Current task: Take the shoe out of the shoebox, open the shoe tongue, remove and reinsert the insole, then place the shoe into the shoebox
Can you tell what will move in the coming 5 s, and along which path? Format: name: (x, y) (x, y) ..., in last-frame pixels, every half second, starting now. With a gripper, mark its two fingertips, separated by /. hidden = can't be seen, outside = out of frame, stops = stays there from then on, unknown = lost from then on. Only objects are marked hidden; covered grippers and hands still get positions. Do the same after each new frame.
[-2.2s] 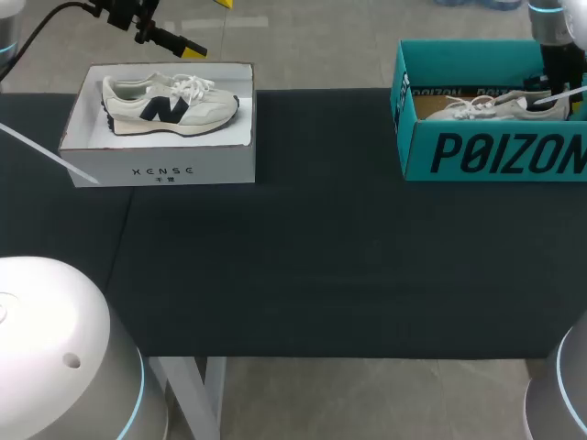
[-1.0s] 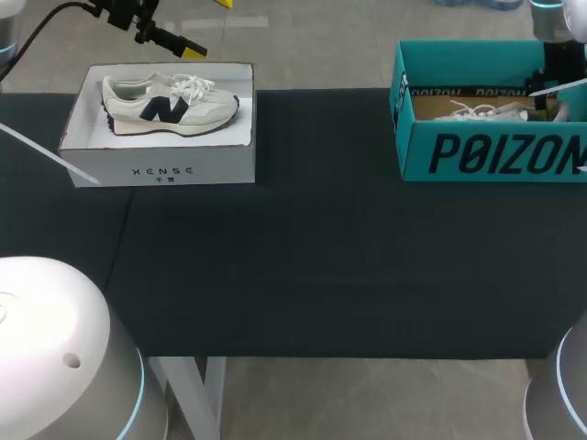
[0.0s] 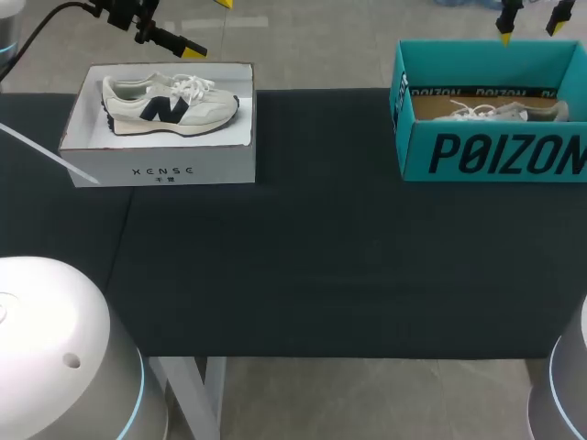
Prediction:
left gripper: (205, 57)/(231, 8) (213, 48)/(236, 2) (219, 41)/(235, 0) (221, 34)/(225, 0) (222, 32)/(207, 0) (223, 26)/(192, 0) (209, 19)/(167, 5) (169, 20)/(123, 16) (153, 25)/(110, 29) (143, 32)/(105, 42) (136, 38)/(100, 49)
right gripper: (505, 46)/(555, 34) (509, 54)/(529, 45) (509, 57)/(517, 51) stops

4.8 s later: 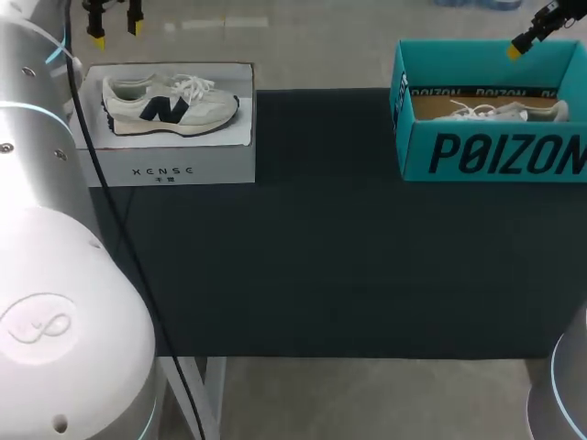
left gripper: (138, 36)/(103, 49) (134, 42)/(95, 47) (131, 49)/(87, 45) (128, 55)/(82, 48) (124, 60)/(80, 58) (126, 69)/(83, 69) (126, 81)/(85, 82) (125, 85)/(90, 86) (119, 88)/(94, 88) (117, 92)/(94, 92) (117, 97)/(95, 98)

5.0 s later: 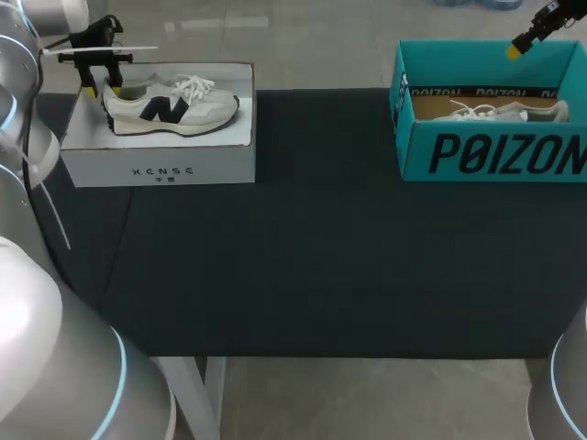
white sneaker with black logo: (170, 105) (170, 105) (170, 105) (170, 105) (170, 105) (170, 105) (170, 105) (171, 94) (173, 76) (173, 62) (172, 55)
left gripper: (117, 97)/(95, 98) (118, 101)/(95, 102) (120, 105)/(97, 106) (120, 107)/(97, 109) (120, 109)/(98, 110) (119, 109)/(100, 110) (115, 109)/(101, 111) (114, 98)/(102, 100) (113, 80)/(102, 82) (111, 68)/(100, 70) (105, 63)/(95, 65)

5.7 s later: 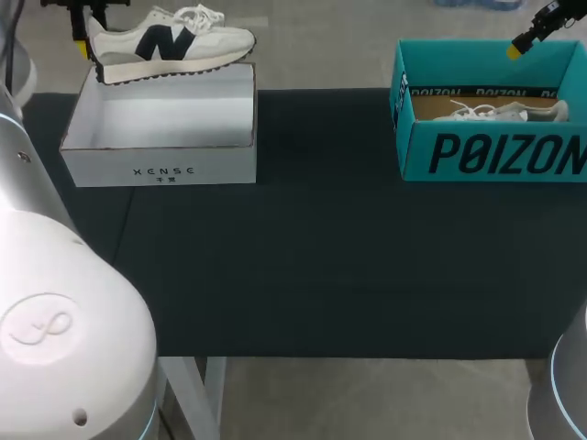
white sneaker with black logo: (170, 46) (180, 52) (192, 60) (207, 77) (221, 99) (231, 124) (241, 148) (272, 190) (306, 224) (332, 228) (334, 222)
left gripper: (98, 56)/(87, 59) (107, 61)/(96, 64) (116, 68)/(105, 71) (128, 82)/(117, 84) (140, 102)/(129, 104) (149, 125)/(138, 127) (158, 148)/(147, 149) (190, 186)/(179, 188) (227, 218)/(216, 220) (257, 225)/(246, 227) (262, 220)/(251, 222)

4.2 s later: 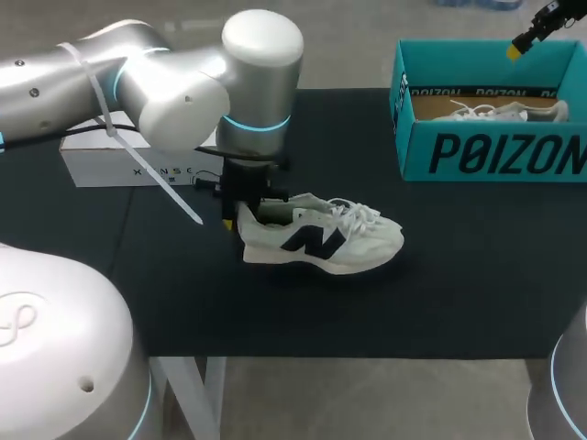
white sneaker with black logo: (319, 235) (340, 224) (330, 221) (327, 225) stops
left gripper: (242, 229)/(231, 231) (267, 223)/(256, 225) (258, 218)/(248, 220) (260, 225)/(243, 225) (276, 227)/(234, 222) (278, 217)/(227, 208) (266, 202)/(220, 189) (247, 195)/(214, 173) (227, 189)/(215, 161) (211, 186)/(216, 152) (213, 199)/(216, 162)

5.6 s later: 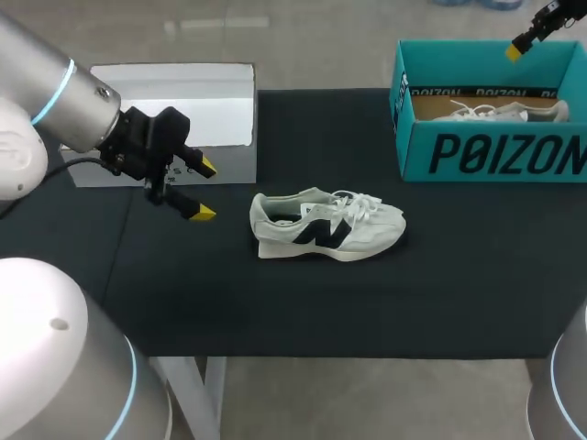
left gripper: (215, 215)/(216, 173) (216, 213)/(218, 171) (218, 211)/(220, 168) (219, 209)/(220, 167) (220, 208)/(221, 166) (219, 214)/(219, 174) (220, 229)/(217, 191) (239, 235)/(232, 199) (253, 239)/(242, 202) (260, 236)/(249, 199) (265, 245)/(251, 208)

